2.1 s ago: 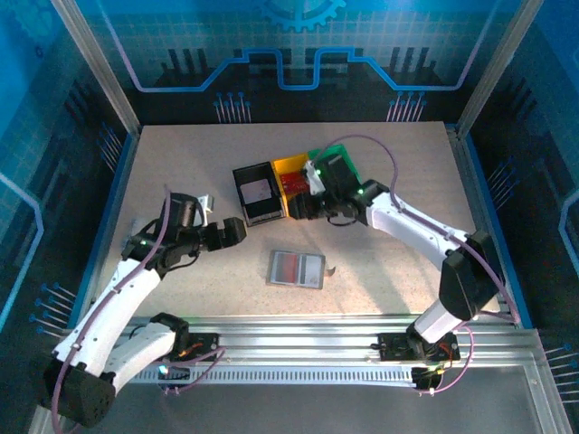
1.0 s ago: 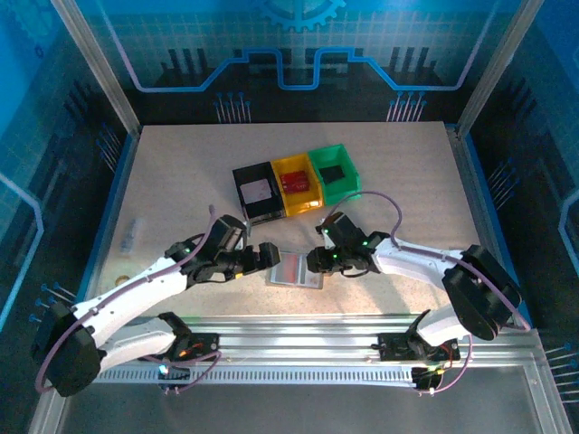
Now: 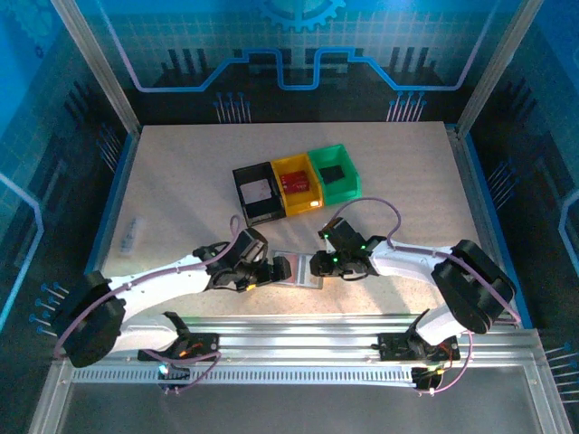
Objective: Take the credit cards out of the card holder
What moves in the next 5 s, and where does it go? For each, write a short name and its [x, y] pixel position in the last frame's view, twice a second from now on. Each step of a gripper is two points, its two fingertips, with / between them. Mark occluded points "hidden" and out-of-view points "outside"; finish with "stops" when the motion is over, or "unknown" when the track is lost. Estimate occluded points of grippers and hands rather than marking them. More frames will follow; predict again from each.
white card with pink pattern: [311, 270] [311, 270] [311, 270] [310, 270] [309, 270] [308, 270] [307, 269] [304, 268] [299, 266] [291, 267] [284, 269]
robot's left gripper: [258, 282]/[287, 274] [261, 284]/[289, 276] [258, 285]/[286, 277] [253, 286]/[283, 280] [246, 284]/[278, 279] [245, 284]/[277, 279] [245, 285]/[277, 280] [244, 286]/[276, 280] [245, 286]/[276, 280] [244, 284]/[275, 278] [231, 285]/[261, 275]
robot's right gripper: [314, 268]/[320, 268] [313, 269]/[318, 269] [316, 268]/[322, 267] [314, 268]/[320, 268] [313, 267]/[318, 267] [311, 268]/[315, 268] [307, 268]/[312, 268] [302, 267]/[308, 267] [296, 264]/[301, 264] [287, 268]/[292, 268] [280, 270]/[285, 270]

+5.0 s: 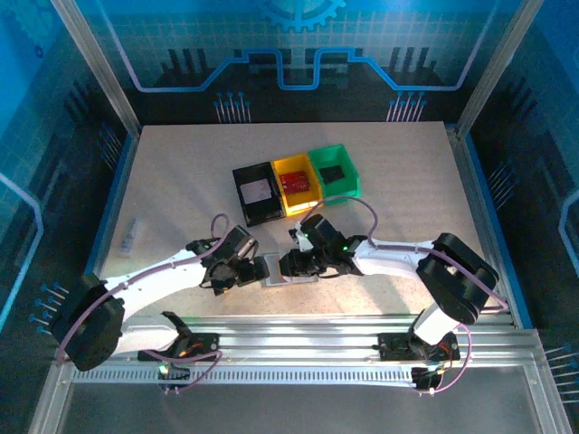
robot's right gripper: [280, 270]/[286, 270] [278, 271]/[285, 271] [287, 261]/[293, 261] [288, 265]/[293, 265] [287, 267]/[292, 267] [286, 268]/[290, 268] [287, 268]/[288, 268] [289, 268]/[289, 268] [295, 267]/[295, 267] [299, 264]/[299, 264] [300, 262]/[300, 262]

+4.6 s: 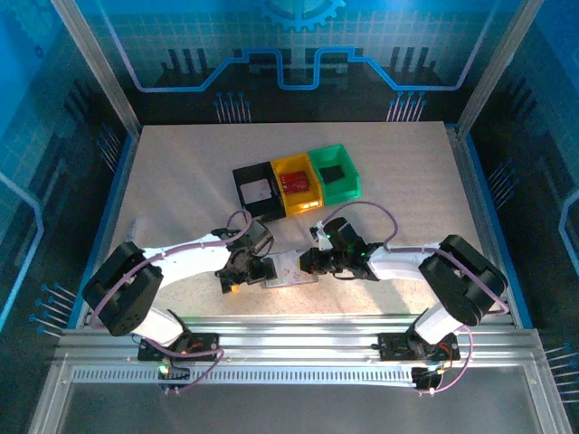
white card with pink pattern: [287, 267] [290, 266] [293, 266] [288, 268] [282, 269] [277, 271] [274, 268] [273, 266] [270, 260] [268, 255] [266, 249]
robot's left gripper: [237, 287]/[268, 279] [237, 286]/[268, 277] [241, 276]/[270, 267] [247, 262]/[273, 255] [258, 261]/[278, 256] [267, 261]/[281, 256] [272, 263]/[281, 260] [274, 262]/[277, 261] [273, 258]/[273, 258] [269, 249]/[269, 249] [265, 244]/[265, 244]
robot's right gripper: [299, 264]/[299, 264] [301, 263]/[301, 263] [302, 262]/[302, 262] [297, 265]/[297, 265] [290, 264]/[290, 264] [286, 264]/[286, 264] [283, 263]/[283, 263] [283, 263]/[283, 263] [285, 257]/[288, 257] [286, 256]/[293, 256] [270, 260]/[274, 261]

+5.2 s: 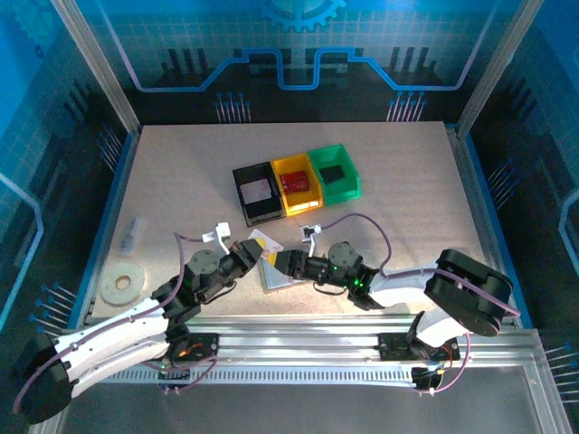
white card with pink pattern: [265, 246] [266, 244] [274, 237] [290, 236] [292, 253] [289, 258] [286, 264] [282, 265] [278, 261] [275, 257] [268, 247]
robot's left gripper: [264, 242]/[264, 242] [264, 241]/[264, 241] [263, 250]/[269, 245] [250, 253]/[259, 248] [267, 260]/[272, 257] [272, 260]/[275, 259] [267, 265]/[272, 264] [270, 264]/[272, 263] [270, 265]/[271, 264] [270, 265]/[270, 265] [264, 251]/[264, 251]
robot's right gripper: [270, 257]/[273, 258] [273, 253]/[274, 253] [279, 247]/[279, 247] [303, 238]/[303, 238] [305, 257]/[305, 257] [300, 262]/[300, 262] [302, 265]/[302, 265] [294, 266]/[294, 266] [291, 264]/[291, 264] [291, 265]/[291, 265] [306, 243]/[318, 238]

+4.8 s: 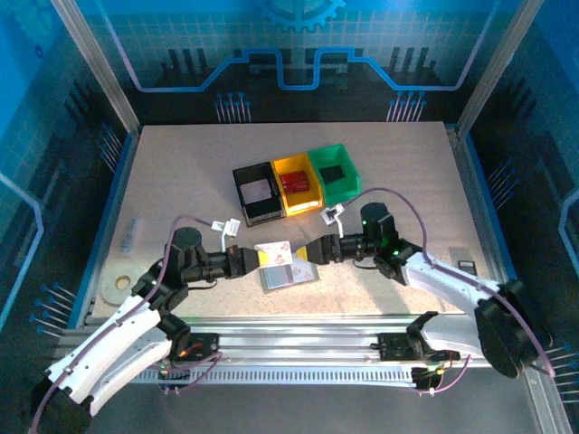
white card with pink pattern: [273, 254] [257, 234] [246, 205] [254, 192] stops
robot's left gripper: [267, 257]/[267, 257] [255, 236]/[255, 236] [246, 207]/[246, 207] [253, 192]/[253, 192] [258, 187]/[258, 187] [258, 185]/[258, 185] [260, 185]/[260, 185] [257, 186]/[262, 183] [253, 183]/[261, 179] [247, 180]/[256, 175] [254, 180]/[264, 175]
robot's right gripper: [299, 253]/[306, 250] [327, 230]/[346, 226] [331, 235]/[351, 232] [329, 237]/[349, 233] [328, 239]/[346, 234] [323, 245]/[341, 238] [320, 251]/[337, 240] [318, 253]/[336, 242] [317, 254]/[335, 242] [317, 256]/[335, 245] [317, 257]/[332, 249]

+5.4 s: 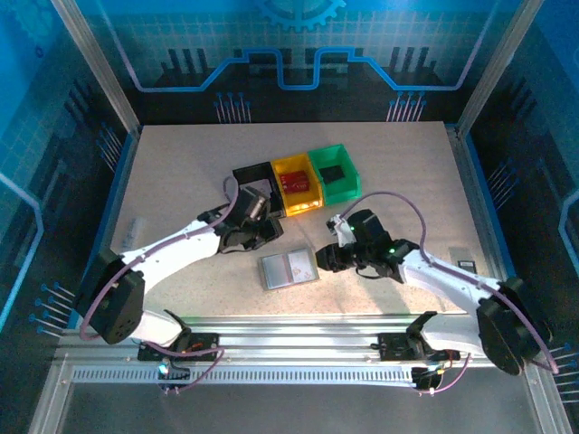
robot's left gripper: [269, 237]/[278, 232] [284, 252]/[292, 247] [288, 262]/[294, 258] [286, 268]/[291, 264] [287, 266]/[292, 263] [288, 266]/[292, 263] [289, 264]/[293, 261] [289, 262]/[293, 260] [289, 259]/[292, 257] stops
robot's right gripper: [316, 259]/[320, 258] [310, 266]/[312, 265] [307, 266]/[307, 266] stops

